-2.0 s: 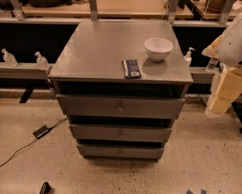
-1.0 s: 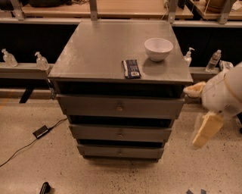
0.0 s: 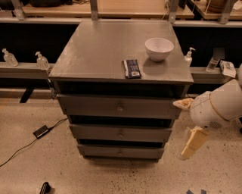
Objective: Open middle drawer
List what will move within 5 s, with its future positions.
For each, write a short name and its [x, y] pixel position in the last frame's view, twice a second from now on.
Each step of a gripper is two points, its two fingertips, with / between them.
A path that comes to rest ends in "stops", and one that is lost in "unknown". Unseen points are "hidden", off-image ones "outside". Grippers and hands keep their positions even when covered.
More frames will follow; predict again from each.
robot gripper with tan fingers: [174, 103]/[182, 158] [156, 124]/[161, 174] [146, 128]/[147, 172] [145, 126]/[144, 169] [144, 124]/[142, 163] [144, 121]/[139, 156] [143, 118]/[137, 148] [139, 121]/[135, 137] [138, 124]/[136, 135] [137, 127]/[136, 136] [137, 129]/[136, 138]

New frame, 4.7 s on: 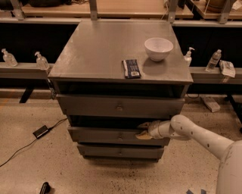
gray drawer with round knob: [120, 131] [120, 133] [120, 135] [119, 136] [119, 136] [119, 137] [119, 138] stops
robot gripper with tan fingers: [138, 127]/[136, 136] [137, 130]/[136, 139] [137, 133]/[136, 142] [138, 133]/[136, 145] [145, 129]/[137, 161] [147, 135]/[139, 160] [147, 139]/[140, 161] [146, 141]/[140, 165] [146, 139]/[142, 174] [139, 124]/[136, 161] [135, 121]/[133, 147]

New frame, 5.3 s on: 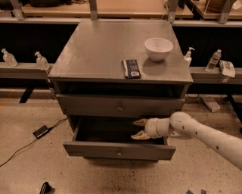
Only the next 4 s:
gray drawer with round knob: [119, 139] [119, 139] [120, 139] [120, 140] [119, 144] [119, 147] stops
robot gripper with tan fingers: [133, 123]/[132, 137] [136, 130]/[136, 132] [139, 135]/[139, 137] [140, 139]/[140, 142] [142, 143]/[142, 146] [146, 148]/[146, 150] [152, 153]/[152, 156] [153, 152]/[153, 155] [158, 149]/[158, 151]

